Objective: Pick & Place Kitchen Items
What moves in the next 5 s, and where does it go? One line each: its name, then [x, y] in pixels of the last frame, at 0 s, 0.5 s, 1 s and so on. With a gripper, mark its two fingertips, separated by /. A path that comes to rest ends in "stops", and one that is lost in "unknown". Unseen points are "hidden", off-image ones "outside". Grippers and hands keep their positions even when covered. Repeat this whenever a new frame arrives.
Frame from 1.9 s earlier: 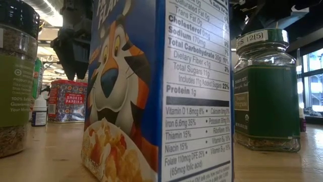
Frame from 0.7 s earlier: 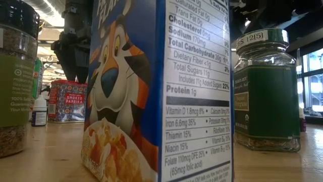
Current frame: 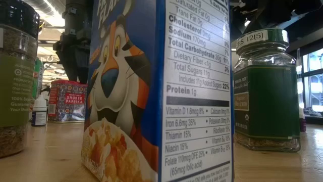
red smoked paprika tin: [69, 101] [69, 101] [69, 101] [69, 100] [79, 90] [91, 73] hidden hidden hidden hidden hidden
robot's left gripper: [74, 84]/[83, 84] [71, 86]/[82, 87] [68, 100]/[78, 101] [70, 101]/[77, 101] [82, 92]/[85, 91] [88, 73]/[91, 72] [109, 54]/[113, 52] [136, 56]/[138, 54] [140, 78]/[140, 78] [138, 89]/[138, 89] [133, 90]/[133, 91]
robot's right gripper: [243, 36]/[224, 41] [243, 36]/[224, 41] [240, 38]/[222, 42] [237, 39]/[221, 43] [238, 39]/[221, 43] [251, 36]/[230, 44] [261, 33]/[236, 44] [282, 17]/[248, 33] [288, 10]/[251, 28] [289, 11]/[252, 29] [290, 12]/[253, 30]

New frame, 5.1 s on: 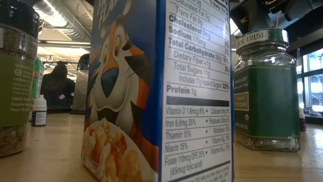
robot's left gripper: [133, 90]/[133, 91] [130, 90]/[130, 91] [130, 92]/[130, 92] [129, 98]/[129, 99] [131, 99]/[131, 99] [132, 99]/[131, 99] stops

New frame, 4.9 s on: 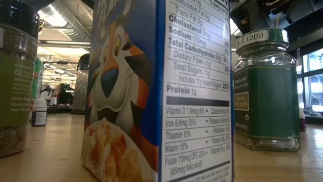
robot's left gripper: [135, 98]/[135, 99] [133, 85]/[133, 84] [131, 81]/[129, 80] [123, 75]/[120, 73] [116, 69]/[115, 67] [118, 68]/[117, 67] [118, 67]/[117, 67] [120, 68]/[120, 68] [121, 68]/[120, 68] [127, 70]/[127, 70] [132, 72]/[133, 71]
robot's right gripper: [291, 15]/[254, 32] [291, 15]/[254, 32] [293, 14]/[255, 31] [294, 12]/[256, 31] [281, 7]/[247, 25] [278, 3]/[243, 23] [290, 6]/[247, 30] outside outside outside outside

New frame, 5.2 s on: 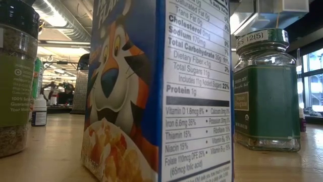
yellow Corn Pops cereal box: hidden hidden hidden hidden hidden hidden hidden hidden hidden [250, 3] [250, 16]
robot's left gripper: [133, 72]/[134, 72] [133, 72]/[134, 72] [133, 72]/[134, 72] [133, 72]/[134, 72] [135, 72]/[136, 72] [135, 72]/[136, 72] [135, 72]/[136, 72] [135, 72]/[136, 72] [114, 70]/[115, 70] [115, 68]/[115, 69] [101, 73]/[95, 75]
robot's right gripper: outside outside outside outside outside outside outside outside outside outside [264, 4]/[262, 6]

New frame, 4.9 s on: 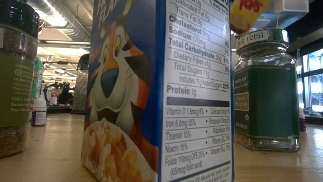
yellow Corn Pops cereal box: [249, 9] [253, 42] hidden hidden hidden hidden hidden hidden hidden hidden hidden
robot's left gripper: [103, 72]/[98, 75] [107, 51]/[103, 51] [115, 34]/[113, 32] [114, 34]/[112, 32] [112, 31]/[109, 28] [112, 28]/[107, 25] [111, 28]/[107, 25] [111, 28]/[107, 25] [111, 28]/[107, 25] [113, 27]/[111, 26] [107, 29]/[103, 22]
robot's right gripper: outside [259, 31]/[257, 31] [255, 44]/[253, 44] [249, 60]/[247, 60] [243, 67]/[241, 67] [244, 74]/[243, 74] [246, 86]/[245, 86] [248, 86]/[246, 86] [250, 79]/[249, 79] [250, 54]/[251, 56] [244, 20]/[241, 28]

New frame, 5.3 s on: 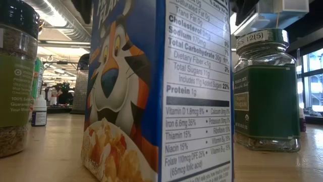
robot's left gripper: [86, 23]/[77, 10] [30, 1]/outside outside outside outside outside outside outside outside outside outside
robot's right gripper: [244, 11]/[238, 21] outside/[233, 6] outside/[232, 5] outside/[226, 11] [237, 2]/[223, 14] stops

